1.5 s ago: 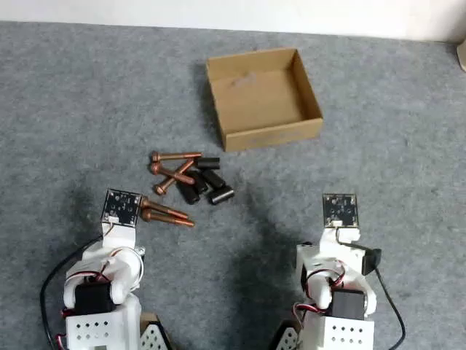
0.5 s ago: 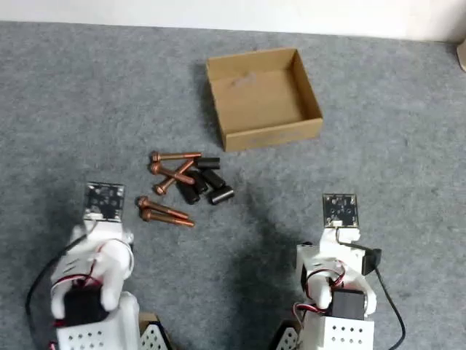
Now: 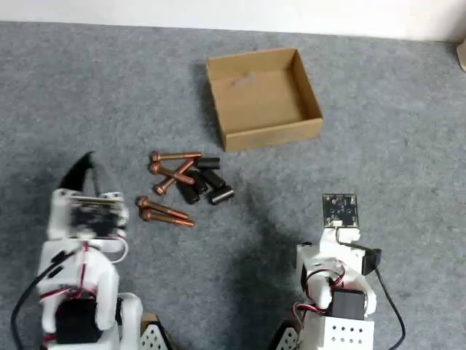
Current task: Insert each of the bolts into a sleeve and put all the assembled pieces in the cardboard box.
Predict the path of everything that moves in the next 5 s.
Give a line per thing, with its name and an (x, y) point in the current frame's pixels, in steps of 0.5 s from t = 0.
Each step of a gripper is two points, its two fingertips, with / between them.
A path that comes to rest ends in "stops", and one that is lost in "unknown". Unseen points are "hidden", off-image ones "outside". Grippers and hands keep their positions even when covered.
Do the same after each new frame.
left gripper: (91, 152)/(96, 155) (97, 157)/(107, 156) (104, 163)/(118, 158) (110, 168)/(130, 160) (110, 168)/(130, 160) (110, 168)/(130, 160) (101, 168)/(119, 157) (95, 168)/(112, 155) stops
right gripper: (320, 244)/(328, 244) (306, 241)/(334, 230) (292, 237)/(341, 215) (277, 233)/(348, 201) (252, 224)/(299, 189) (227, 215)/(250, 177) (219, 206)/(230, 170) (220, 210)/(224, 179) (220, 210)/(224, 181) (224, 207)/(226, 180) (221, 206)/(228, 182)

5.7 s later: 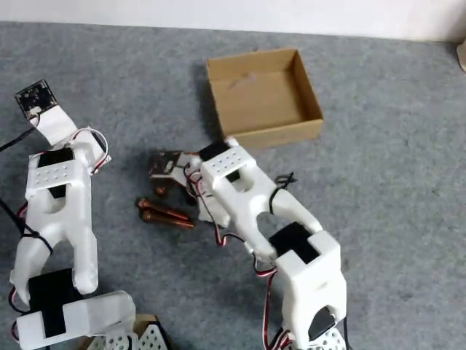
copper bolt: hidden hidden (173, 174) (173, 174) (173, 174) (173, 174) (173, 174) (173, 174) (173, 174) (166, 172) (169, 148)
left gripper: (95, 168)/(112, 155) (95, 168)/(112, 155) (95, 168)/(112, 155) (105, 165)/(123, 154) (145, 160)/(165, 151) (155, 172)/(172, 157) (158, 175)/(174, 159) (157, 175)/(172, 159) (156, 176)/(169, 162) (155, 167)/(164, 160) (161, 140)/(171, 136)
right gripper: (216, 205)/(225, 187) (213, 205)/(222, 190) (216, 201)/(225, 187) (233, 195)/(243, 181) (284, 197)/(296, 187) (295, 213)/(308, 204) (294, 220)/(307, 211) (293, 224)/(306, 215) (293, 227)/(306, 217) (293, 227)/(306, 217) (279, 218)/(293, 209)

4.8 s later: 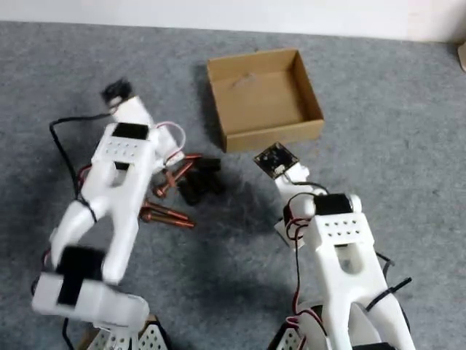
black sleeve: hidden (264, 201) (254, 187) (247, 192) (240, 197) (235, 199) (232, 200) (235, 200) (241, 199) (244, 199) (246, 199)
copper bolt: (164, 166) (176, 120) (213, 128) (216, 144) (219, 160) (220, 167) (220, 169) (226, 177) (236, 188) (241, 194) (245, 196)
left gripper: (154, 160)/(164, 155) (170, 109)/(182, 108) (206, 115)/(219, 113) (205, 131)/(220, 129) (205, 147)/(220, 145) (205, 155)/(221, 152) (207, 156)/(222, 153) (214, 163)/(229, 162) (224, 175)/(241, 177) (224, 174)/(247, 176) (208, 165)/(234, 167)
right gripper: (293, 227)/(306, 217) (258, 206)/(273, 195) (244, 192)/(261, 181) (237, 197)/(253, 185) (229, 202)/(245, 190) (225, 204)/(240, 191) (222, 206)/(237, 191) (225, 205)/(240, 189) (233, 203)/(249, 188) (234, 203)/(252, 189) (236, 202)/(254, 189)

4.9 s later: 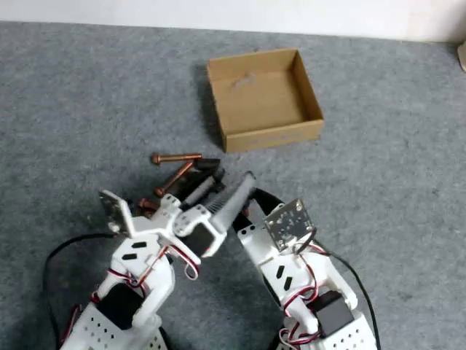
black sleeve: (245, 200) (251, 194) hidden hidden hidden hidden (296, 113) stops
copper bolt: (244, 197) (251, 191) hidden hidden hidden hidden hidden (296, 112) stops
left gripper: (221, 170)/(250, 174) (157, 143)/(167, 140) (141, 136)/(147, 131) (138, 133)/(143, 129) (135, 131)/(140, 128) (135, 131)/(140, 128) (139, 131)/(144, 128) (141, 131)/(146, 128) (143, 131)/(148, 128) (137, 137)/(143, 134) (124, 178)/(131, 177)
right gripper: (234, 204)/(253, 190) (241, 194)/(259, 183) (254, 168)/(272, 160) (270, 139)/(287, 134) (285, 109)/(301, 107) (283, 104)/(310, 99) (285, 60)/(340, 47) (375, 99)/(422, 96) (384, 173)/(454, 173) (313, 192)/(385, 178) (245, 212)/(295, 181)

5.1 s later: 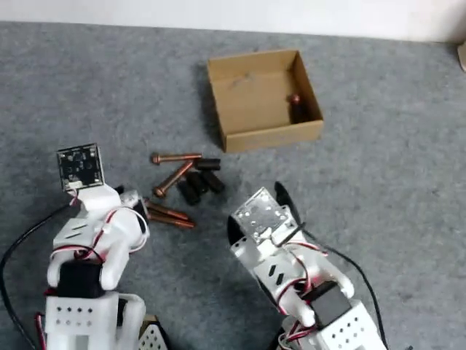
left gripper: (121, 187)/(129, 187) (97, 181)/(106, 180) (93, 181)/(103, 181) (92, 182)/(102, 181) (91, 181)/(102, 180) (91, 180)/(101, 179) (90, 179)/(101, 178) (122, 184)/(138, 178) (140, 197)/(157, 185) (143, 209)/(159, 193) (147, 210)/(159, 196)
right gripper: (231, 217)/(277, 183) (202, 212)/(245, 172) (197, 201)/(231, 171) (201, 193)/(227, 172) (205, 189)/(226, 173) (210, 187)/(226, 173) (214, 184)/(226, 174) (215, 173)/(229, 163) (221, 162)/(236, 152) (224, 159)/(240, 150) (224, 160)/(240, 151)

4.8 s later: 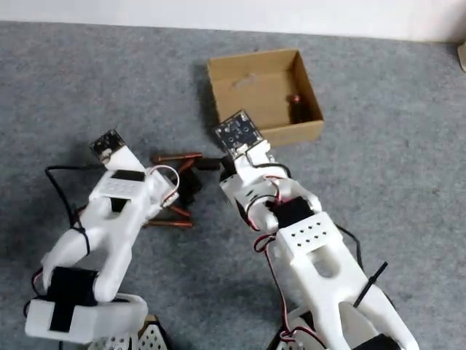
black sleeve: hidden hidden hidden hidden hidden (237, 188) (237, 186) (235, 189) (231, 191) (229, 192) (222, 197)
copper bolt: (166, 206) (166, 206) (162, 217) (164, 209) (178, 176) (190, 150) (198, 152) (209, 163) (213, 168) (208, 165) (204, 165)
copper bolt: (165, 222) (165, 224) (151, 241) (145, 248) (145, 248) (145, 248) (145, 248) hidden hidden hidden hidden
left gripper: (147, 212)/(160, 196) (148, 208)/(157, 196) (150, 211)/(159, 203) (157, 195)/(168, 194) (166, 165)/(180, 164) (174, 142)/(190, 140) (180, 148)/(199, 141) (192, 155)/(211, 150) (197, 157)/(215, 152) (191, 153)/(208, 148) (188, 151)/(205, 147)
right gripper: (224, 160)/(240, 151) (224, 160)/(240, 151) (224, 160)/(240, 151) (225, 164)/(240, 155) (227, 183)/(243, 170) (228, 198)/(245, 182) (227, 197)/(244, 180) (225, 199)/(242, 182) (222, 202)/(238, 184) (219, 203)/(235, 185) (213, 208)/(228, 190)

